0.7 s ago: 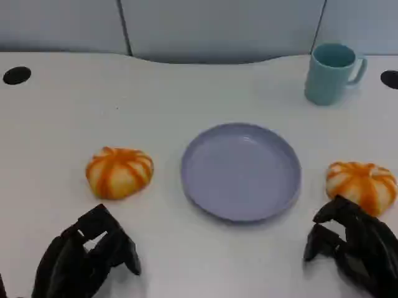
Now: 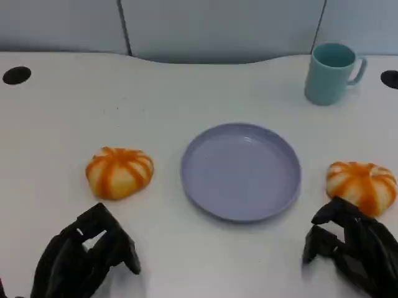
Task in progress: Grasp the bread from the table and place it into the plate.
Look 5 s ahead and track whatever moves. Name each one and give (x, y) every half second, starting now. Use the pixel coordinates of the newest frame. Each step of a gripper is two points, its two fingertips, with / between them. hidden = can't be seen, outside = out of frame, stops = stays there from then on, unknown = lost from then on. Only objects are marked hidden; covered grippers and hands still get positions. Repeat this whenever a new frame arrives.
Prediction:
orange striped bread: (119, 173) (119, 173) (119, 173) (119, 173) (119, 173) (119, 173) (119, 173) (119, 173) (122, 171) (128, 168) (133, 165)
left gripper: (137, 273)/(132, 244) (129, 258)/(133, 214) (121, 243)/(134, 184) (113, 228)/(135, 154) (110, 215)/(137, 137) (111, 206)/(142, 133) (111, 207)/(142, 139) (111, 210)/(137, 150) (115, 207)/(135, 155) (119, 199)/(137, 154) (124, 190)/(139, 154)
right gripper: (305, 262)/(313, 222) (303, 263)/(310, 223) (301, 263)/(308, 223) (299, 264)/(305, 224) (297, 264)/(303, 224) (298, 263)/(304, 223) (298, 264)/(304, 224) (298, 265)/(305, 225) (299, 265)/(306, 225) stops

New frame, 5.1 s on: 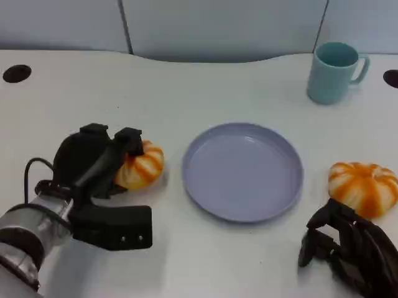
orange striped bread: (134, 164) (164, 116) (214, 125) (231, 140) (245, 155) (245, 171) (246, 188) stops
left gripper: (125, 189)/(139, 153) (149, 141)/(166, 106) (195, 148)/(218, 114) (211, 160)/(236, 128) (225, 170)/(251, 139) (229, 172)/(256, 135) (232, 174)/(262, 132) (212, 168)/(233, 122) (181, 169)/(198, 139) (151, 198)/(159, 182) (142, 246)/(135, 211)
right gripper: (301, 266)/(308, 227) (300, 266)/(307, 227) (297, 268)/(303, 228) (293, 269)/(298, 230) (290, 271)/(295, 231) (290, 272)/(295, 232) (290, 273)/(295, 233) (292, 271)/(297, 231) (294, 269)/(299, 229) (295, 268)/(300, 227) (298, 266)/(303, 226)

